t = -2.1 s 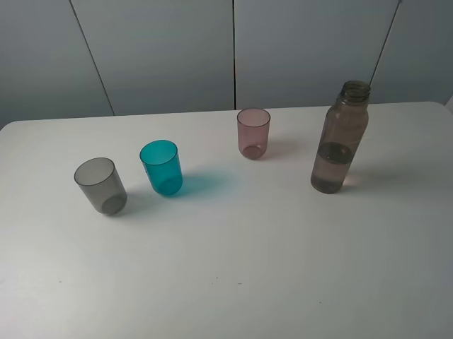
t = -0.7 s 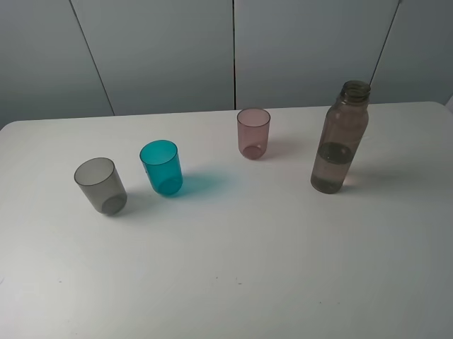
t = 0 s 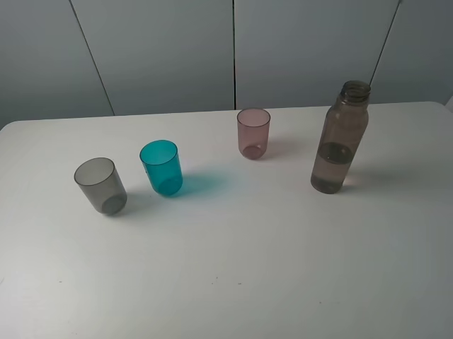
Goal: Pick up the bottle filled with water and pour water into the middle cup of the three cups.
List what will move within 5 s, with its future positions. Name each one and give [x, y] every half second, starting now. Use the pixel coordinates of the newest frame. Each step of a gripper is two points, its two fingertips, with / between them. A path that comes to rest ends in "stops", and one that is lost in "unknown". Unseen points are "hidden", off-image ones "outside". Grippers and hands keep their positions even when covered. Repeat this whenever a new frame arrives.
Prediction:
black robot gripper: outside outside outside [444, 114]/[452, 95] [394, 147]/[436, 128] [346, 176]/[413, 149] [334, 188]/[397, 157] [321, 192]/[379, 169] [318, 173]/[373, 160] [317, 166]/[370, 154] [313, 166]/[365, 153]

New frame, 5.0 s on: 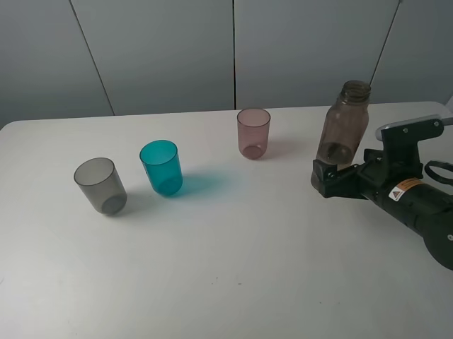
brown translucent bottle: [340, 138] [340, 138] [340, 138] [340, 138] [340, 138] [340, 138] [340, 138] [341, 136] [349, 106] [319, 72] [277, 46]
black robot gripper: [313, 166]/[365, 153] [309, 160]/[360, 150] [306, 153]/[356, 144] [306, 151]/[354, 143] [303, 150]/[351, 142] [302, 149]/[350, 141] [302, 148]/[349, 141] [308, 147]/[346, 141] [312, 121]/[351, 116] [285, 93]/[324, 84] [249, 71]/[285, 57]

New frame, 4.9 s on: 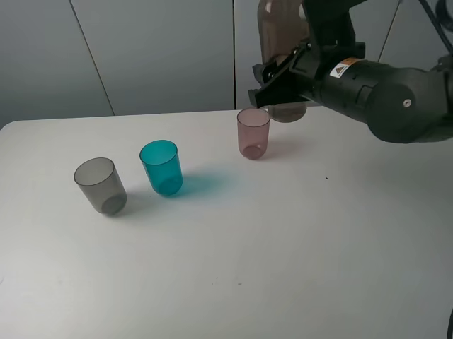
brown translucent bottle: [285, 46] [236, 45] [191, 45] [177, 61] [203, 61] [205, 69] [200, 74] [196, 78] [195, 81] stops
black robot gripper: [255, 71]/[292, 59] [216, 72]/[247, 50] [180, 71]/[202, 47] [172, 86]/[192, 57] [197, 83]/[214, 55] [197, 90]/[214, 63] [192, 94]/[207, 67] [191, 98]/[199, 66] [194, 101]/[197, 68] [198, 104]/[195, 69] [198, 105]/[195, 70]

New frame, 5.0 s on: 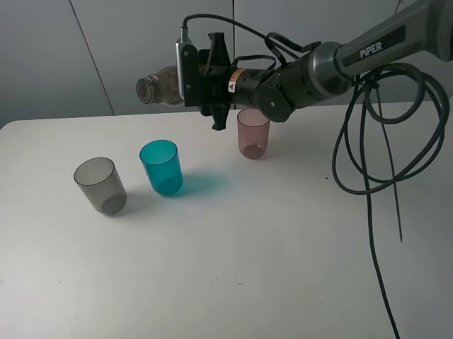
brown translucent bottle: [194, 84] [196, 97] [195, 95] [194, 96] [193, 95] [193, 94] [192, 93] [192, 91] [191, 89] [193, 88] [195, 85]
black robot gripper: [198, 105]/[195, 70] [200, 117]/[196, 83] [199, 115]/[194, 81] [201, 115]/[192, 81] [202, 113]/[190, 80] [203, 111]/[188, 80] [203, 108]/[187, 78] [203, 106]/[186, 76] [203, 104]/[185, 74] [204, 103]/[185, 73] [207, 100]/[187, 71]

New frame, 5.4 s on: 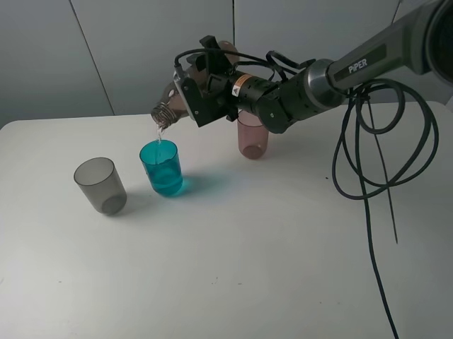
brown translucent bottle: [197, 83] [197, 82] [196, 81] [194, 81] [190, 82] [187, 82] [186, 85] [189, 63] [261, 19] [309, 55] [297, 107]
black robot gripper: [210, 98]/[189, 70] [210, 96]/[187, 69] [210, 93]/[185, 68] [208, 91]/[181, 69] [206, 90]/[176, 72] [202, 90]/[173, 72] [199, 96]/[174, 73] [186, 83]/[191, 50] [238, 44]/[270, 18] [274, 82]/[312, 63] [265, 136]/[295, 115]

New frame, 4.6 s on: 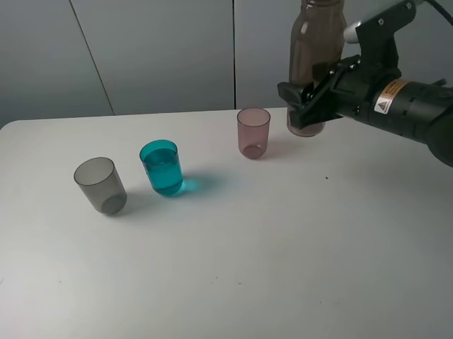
brown translucent bottle: [314, 61] [295, 112] [278, 133] [267, 149] [270, 150] [272, 152] stops
black robot gripper: [278, 88]/[316, 71] [263, 141]/[292, 120] [249, 159]/[277, 137] [239, 174]/[266, 150] [237, 178]/[266, 150] [235, 182]/[266, 150] [237, 183]/[268, 149] [263, 201]/[295, 165] [302, 173]/[348, 138] outside outside

